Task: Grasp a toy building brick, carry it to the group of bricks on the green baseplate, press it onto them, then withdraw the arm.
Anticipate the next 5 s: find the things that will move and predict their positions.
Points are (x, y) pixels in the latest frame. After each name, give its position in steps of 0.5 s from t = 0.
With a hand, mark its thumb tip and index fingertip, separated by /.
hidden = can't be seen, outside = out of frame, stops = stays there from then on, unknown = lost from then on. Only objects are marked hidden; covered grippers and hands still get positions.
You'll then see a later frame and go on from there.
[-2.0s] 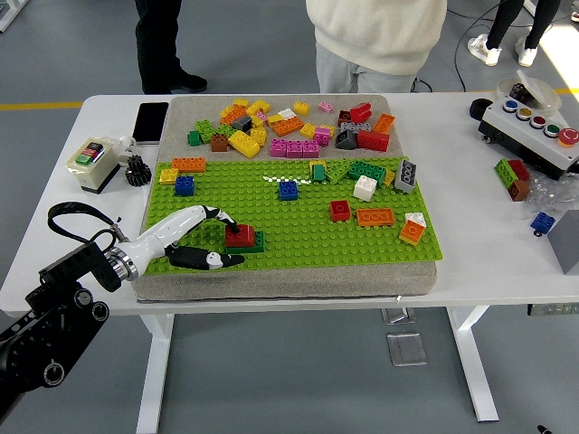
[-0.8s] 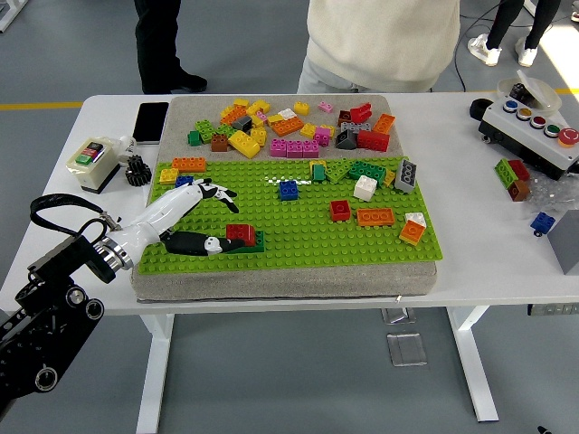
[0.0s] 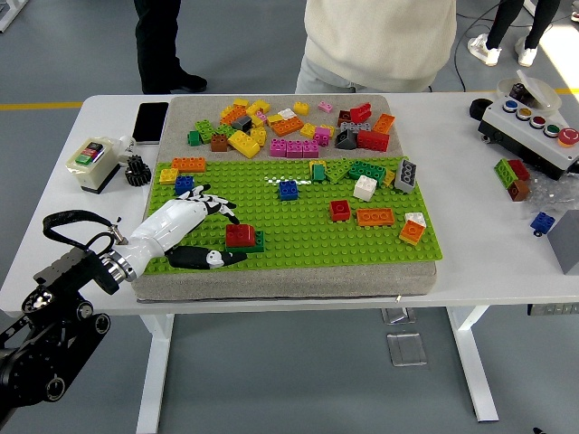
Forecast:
human hand, with bead bracelet on the left: outside outside outside outside outside outside outside outside outside (231, 82)/(220, 91) (181, 140)/(162, 156)
human hand, with black watch on the right: outside outside outside outside outside outside outside outside outside (429, 108)/(439, 121) (401, 153)/(418, 181)

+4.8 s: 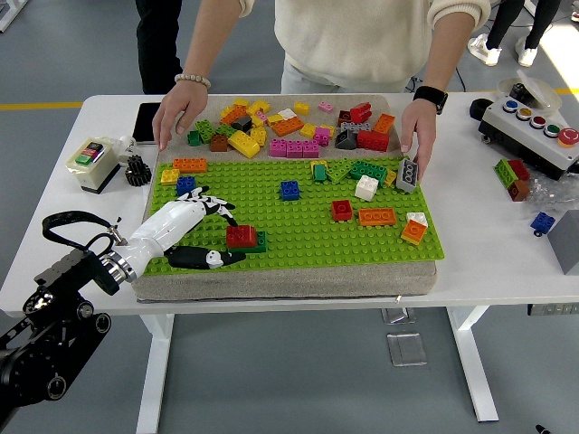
small blue square brick: (289, 191) (288, 191) (288, 191) (288, 191) (288, 191) (288, 191) (285, 189) (262, 194) (241, 202) stops
left robot hand: (244, 256)/(235, 225) (246, 253)/(238, 222) (244, 259)/(234, 229) (244, 262)/(234, 232) (244, 265)/(236, 233) (243, 266)/(235, 233) (245, 239)/(236, 205) (242, 218)/(234, 172) (234, 203)/(227, 148) (222, 182)/(219, 146) (216, 165)/(220, 151)
human hand, with bead bracelet on the left: (179, 132)/(163, 149) (184, 153)/(162, 167) (184, 154)/(162, 168) (181, 153)/(161, 169) (183, 154)/(162, 169) (184, 153)/(161, 168) (257, 166)/(240, 176) (275, 185)/(250, 193) (246, 136)/(225, 141) (230, 59)/(224, 62) outside
human hand, with black watch on the right: (404, 150)/(419, 179) (397, 157)/(417, 184) (397, 161)/(417, 185) (397, 161)/(415, 181) (398, 161)/(416, 181) (399, 161)/(417, 180) (407, 146)/(414, 162) (415, 133)/(413, 146) (410, 119)/(411, 132) (398, 103)/(405, 118) (392, 98)/(400, 118)

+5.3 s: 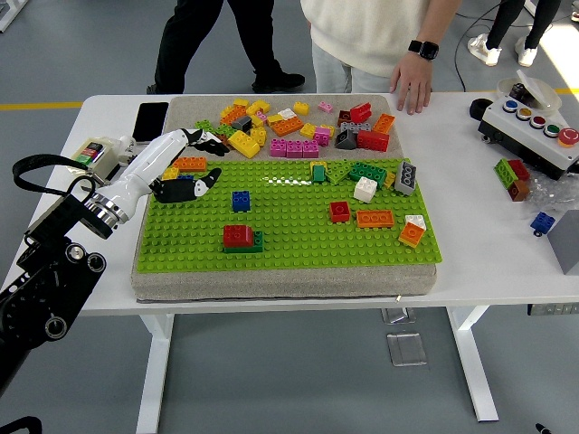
small blue square brick: (241, 202) (241, 202) (241, 202) (241, 202) (241, 202) (241, 202) (241, 202) (240, 204) (240, 203) (240, 190) (241, 176)
left robot hand: (220, 169)/(223, 154) (243, 206)/(238, 168) (244, 206)/(242, 169) (241, 212)/(241, 179) (239, 215)/(239, 184) (240, 215)/(238, 186) (242, 214)/(238, 189) (239, 215)/(237, 193) (237, 212)/(236, 191) (238, 199)/(236, 179) (239, 185)/(237, 165)
human hand, with bead bracelet on the left: outside (275, 59)/(271, 65) (153, 85)/(148, 91) (133, 91)/(123, 95) outside outside outside outside outside outside outside
human hand, with black watch on the right: (392, 91)/(400, 109) (404, 87)/(413, 94) (389, 69)/(406, 75) (345, 42)/(354, 42) outside outside outside outside outside outside outside

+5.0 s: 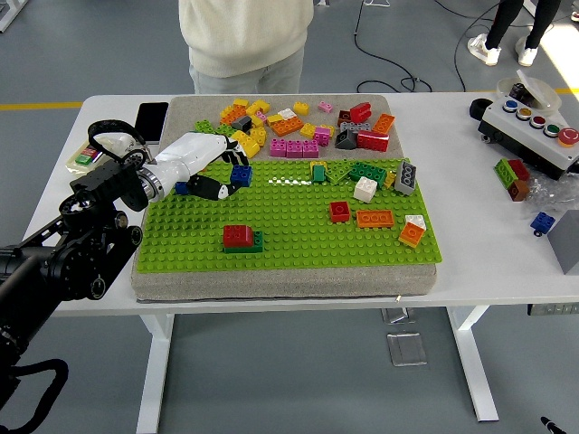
small blue square brick: (241, 176) (240, 184) (232, 201) (223, 211) (223, 218) (230, 223) (231, 226) stops
left robot hand: (239, 185)/(237, 165) (239, 193)/(236, 173) (230, 211)/(228, 190) (221, 221)/(218, 200) (222, 228)/(218, 207) (229, 233)/(225, 212) (230, 235)/(226, 214) stops

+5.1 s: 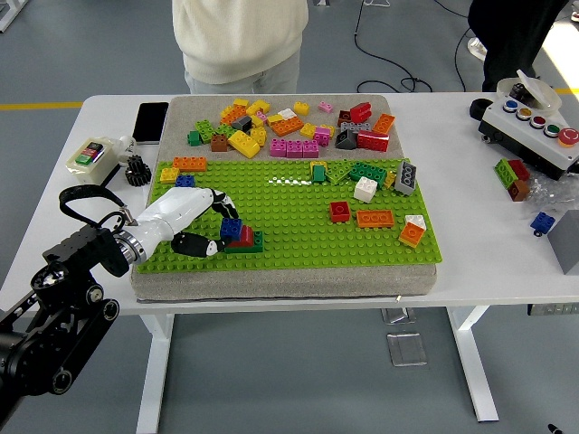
left robot hand: (230, 240)/(228, 218) (231, 239)/(229, 216) (232, 240)/(229, 215) (232, 239)/(229, 213) (233, 238)/(229, 212) (233, 237)/(228, 211) (233, 235)/(229, 208) (234, 233)/(230, 204) (241, 235)/(236, 198) (242, 239)/(230, 206) (242, 243)/(229, 212)
human hand, with bead bracelet on the left: outside outside outside outside outside outside outside outside (239, 66)/(235, 71) (244, 73)/(241, 79) (246, 83)/(243, 91)
human hand, with black watch on the right: outside outside outside outside outside (370, 30)/(374, 50) (382, 76)/(403, 90) (375, 92)/(402, 110) (373, 94)/(400, 112) (375, 93)/(398, 109) (375, 89)/(395, 103)

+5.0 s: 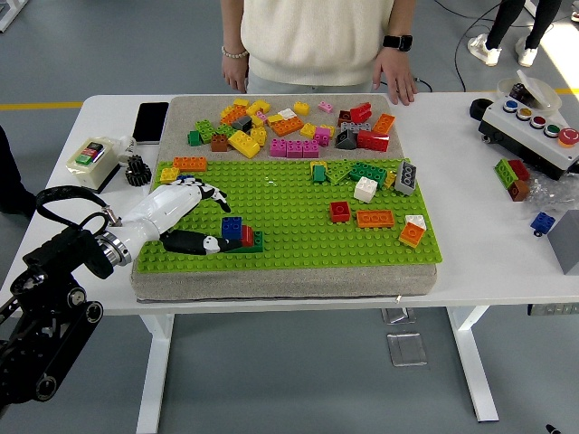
left robot hand: (242, 243)/(229, 212) (246, 250)/(233, 219) (246, 254)/(233, 223) (245, 257)/(234, 225) (246, 258)/(235, 226) (245, 258)/(234, 227) (243, 258)/(233, 226) (244, 256)/(233, 224) (244, 239)/(233, 207) (238, 212)/(226, 176) (228, 191)/(215, 144)
human hand, with bead bracelet on the left: (246, 83)/(243, 91) (245, 82)/(242, 90) (245, 80)/(242, 88) (243, 69)/(238, 79) (243, 64)/(239, 73) (216, 73)/(209, 81) (166, 90)/(150, 96) (138, 94)/(113, 98) (138, 94)/(113, 99) (136, 94)/(112, 98) (128, 93)/(109, 97)
human hand, with black watch on the right: (375, 89)/(395, 103) (375, 88)/(395, 103) (375, 88)/(395, 103) (378, 91)/(395, 103) (375, 91)/(395, 103) (367, 85)/(392, 94) (348, 68)/(375, 74) (330, 55)/(344, 61) (329, 52)/(338, 60) (323, 51)/(331, 59) (312, 45)/(319, 53)

